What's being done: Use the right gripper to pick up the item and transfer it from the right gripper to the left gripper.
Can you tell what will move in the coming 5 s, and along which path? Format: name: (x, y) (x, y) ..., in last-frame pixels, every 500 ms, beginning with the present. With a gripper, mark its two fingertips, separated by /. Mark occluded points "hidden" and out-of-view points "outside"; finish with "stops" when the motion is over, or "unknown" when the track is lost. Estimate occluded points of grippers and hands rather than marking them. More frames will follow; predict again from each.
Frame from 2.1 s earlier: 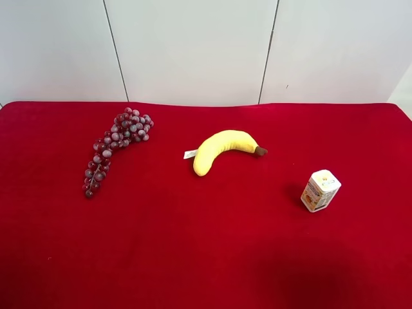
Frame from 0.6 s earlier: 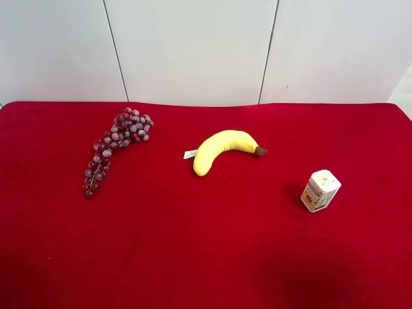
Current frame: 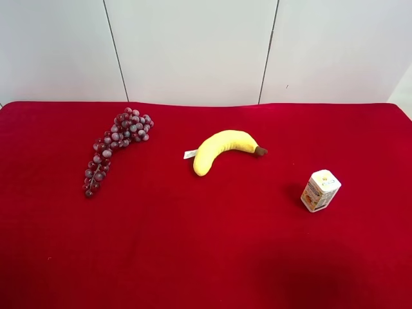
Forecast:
small juice carton: (321, 191) (321, 191) (321, 191) (321, 191) (321, 191) (321, 191) (321, 191) (322, 191) (322, 177) (306, 162) (260, 165)
right gripper: outside outside outside outside (314, 188)/(362, 171) (315, 189)/(356, 173) (316, 191)/(344, 176) (317, 193)/(333, 179) (318, 179)/(329, 168) (303, 164)/(314, 154) (263, 169)/(270, 155)

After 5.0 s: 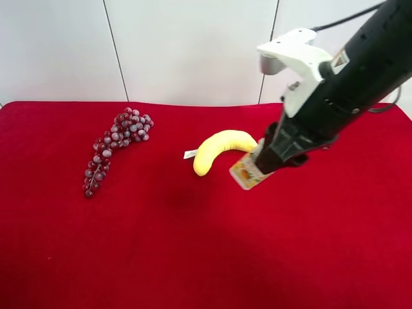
small juice carton: (256, 165) (211, 168) (175, 168) (146, 165) (129, 160) (122, 155) (116, 149) (110, 142) (107, 136) (107, 136) (103, 144)
left gripper: outside outside outside outside outside outside (107, 194)/(96, 114) (115, 189)/(105, 111) (116, 165)/(104, 131) (115, 165)/(104, 131) (110, 172)/(99, 137)
right gripper: (259, 169)/(267, 155) (216, 176)/(224, 158) (178, 174)/(190, 159) (145, 167)/(163, 158) (127, 160)/(148, 156) (120, 152)/(142, 152) (113, 145)/(136, 149) (106, 137)/(130, 145) (102, 130)/(132, 142) (89, 121)/(152, 147) (88, 133)/(157, 154)

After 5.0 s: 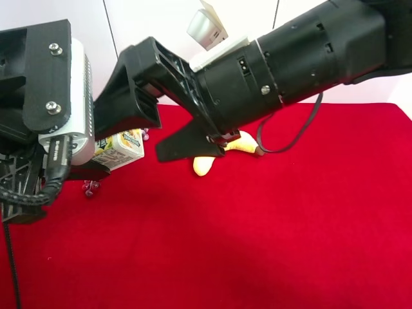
small juice carton: (103, 144) (103, 144) (103, 144) (103, 144) (103, 144) (109, 151) (124, 170) (139, 189) (146, 192) (152, 190) (153, 195)
left gripper: (110, 172)/(99, 137) (110, 172)/(99, 137) (110, 172)/(99, 137) (110, 172)/(99, 137) (111, 172)/(99, 137) (116, 178)/(104, 145) (128, 194)/(116, 164) (140, 211)/(128, 184) (148, 209)/(136, 187) (155, 204)/(141, 186) (158, 192)/(140, 175)
right gripper: (88, 133)/(157, 154) (152, 188)/(222, 172) outside outside outside outside outside outside outside outside outside

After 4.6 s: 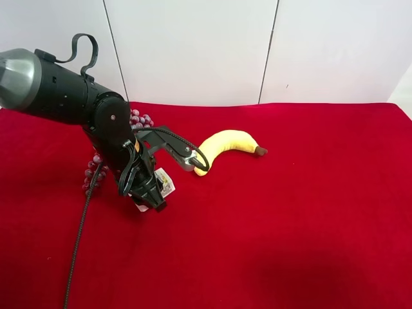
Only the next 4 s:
small juice carton: (152, 190) (153, 197) stops
left gripper: (156, 205)/(140, 184) (158, 189)/(140, 173) (85, 152)/(55, 129) outside outside outside outside outside outside

